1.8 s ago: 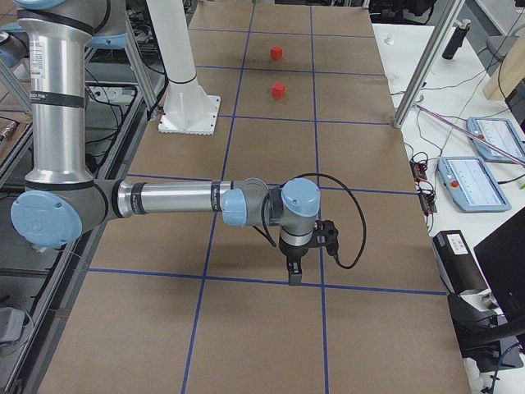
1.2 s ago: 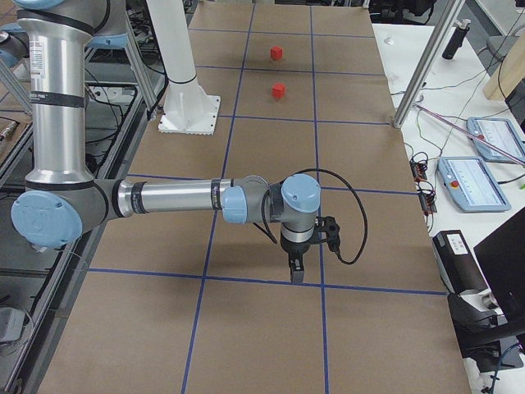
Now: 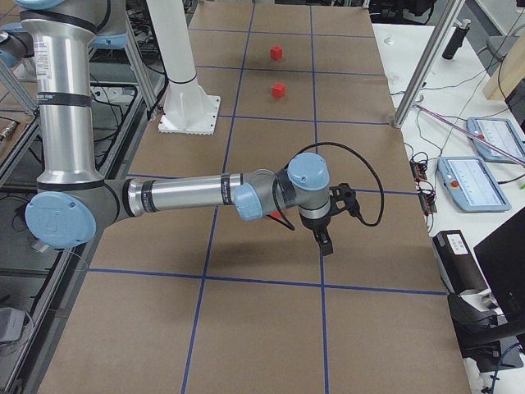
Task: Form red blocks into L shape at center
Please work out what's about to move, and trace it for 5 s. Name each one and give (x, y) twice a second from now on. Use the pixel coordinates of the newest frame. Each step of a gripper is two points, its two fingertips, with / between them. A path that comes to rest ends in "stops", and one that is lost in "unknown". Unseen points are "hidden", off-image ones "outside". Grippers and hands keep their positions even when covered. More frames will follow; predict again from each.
red block: (275, 209) (275, 209) (275, 209) (275, 209) (275, 209) (275, 209) (275, 209) (276, 204) (283, 172) (291, 140) (285, 130)
robot's left gripper: outside outside outside/(310, 2) stops
robot's right gripper: (314, 225)/(325, 252) (311, 201)/(323, 224) (296, 183)/(305, 204) (280, 187)/(287, 207) (272, 194)/(279, 213) (271, 199)/(277, 216) (272, 200)/(277, 215) (273, 199)/(277, 210) (287, 173)/(290, 184) (291, 132)/(292, 141) (281, 110)/(281, 118)

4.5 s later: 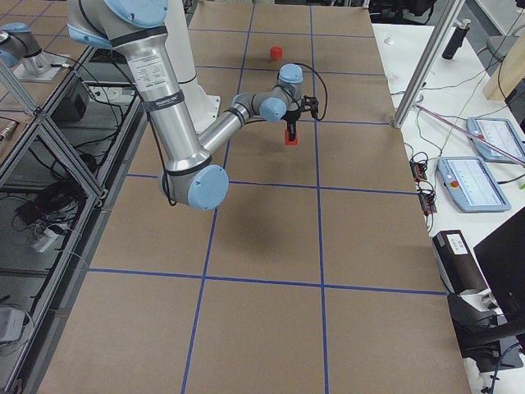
red block: (291, 137) (284, 129) (277, 120) (272, 114) stops
robot's left gripper: outside/(309, 6) outside/(309, 6) outside/(309, 7) outside/(309, 6) outside/(310, 6) outside/(311, 6) (324, 4)/(317, 11) (318, 30)/(310, 35) (305, 62)/(298, 67) (289, 83)/(281, 90) (282, 89)/(275, 97)
robot's right gripper: (290, 129)/(291, 138) (280, 109)/(280, 117) (274, 107)/(273, 114) (272, 109)/(272, 116) (273, 109)/(272, 116) (274, 103)/(273, 115) (293, 96)/(292, 110) (315, 115)/(318, 131) (324, 151)/(332, 170) (322, 168)/(332, 187) (322, 169)/(331, 188)

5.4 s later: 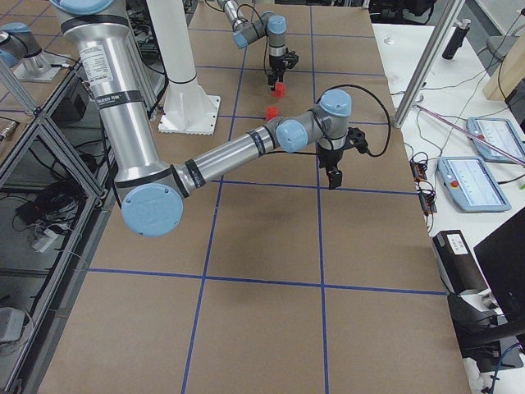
red block: (278, 90) (278, 90) (278, 90) (278, 90) (281, 89) (288, 91) (293, 104) (287, 109) (283, 113) stops
robot's left gripper: (283, 89)/(275, 97) (283, 90)/(276, 98) (282, 93)/(277, 98) (282, 92)/(278, 98) (285, 90)/(282, 95) (293, 91)/(291, 97) (295, 105)/(293, 112) (287, 113)/(286, 119) (286, 113)/(285, 120) stops

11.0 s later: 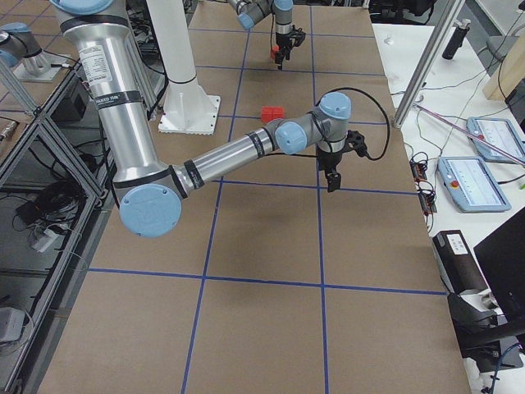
red block: (276, 53) (276, 53) (276, 53) (276, 53) (276, 53) (276, 53) (276, 53) (276, 53) (276, 53) (282, 57) (289, 62)
robot's left gripper: (288, 71)/(281, 80) (292, 51)/(282, 57) (288, 45)/(279, 52) (288, 49)/(280, 55) (285, 52)/(277, 58) (282, 55)/(274, 61) (280, 55)/(271, 61) (279, 57)/(272, 61) (278, 58)/(273, 62) (281, 61)/(276, 64) (290, 66)/(284, 69)

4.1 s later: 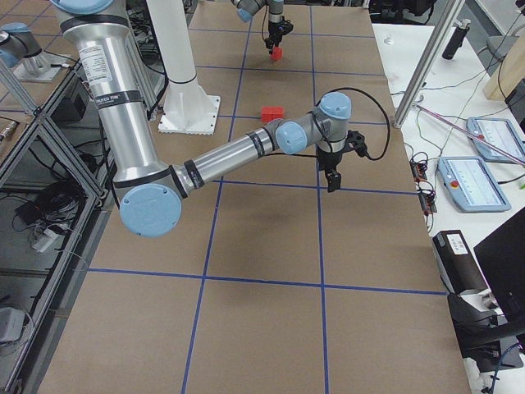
red block: (276, 53) (284, 58) (290, 63) (293, 66) (293, 68) (294, 70) (287, 81) (282, 91) (280, 98) (279, 103) (278, 104)
robot's left gripper: (278, 59)/(273, 62) (283, 62)/(278, 65) (293, 68)/(286, 71) (296, 71)/(289, 73) (295, 72)/(287, 73) (298, 74)/(289, 75) (293, 86)/(284, 87) (288, 99)/(278, 99) (286, 106)/(276, 105) (284, 107)/(274, 107) (282, 108)/(273, 107)

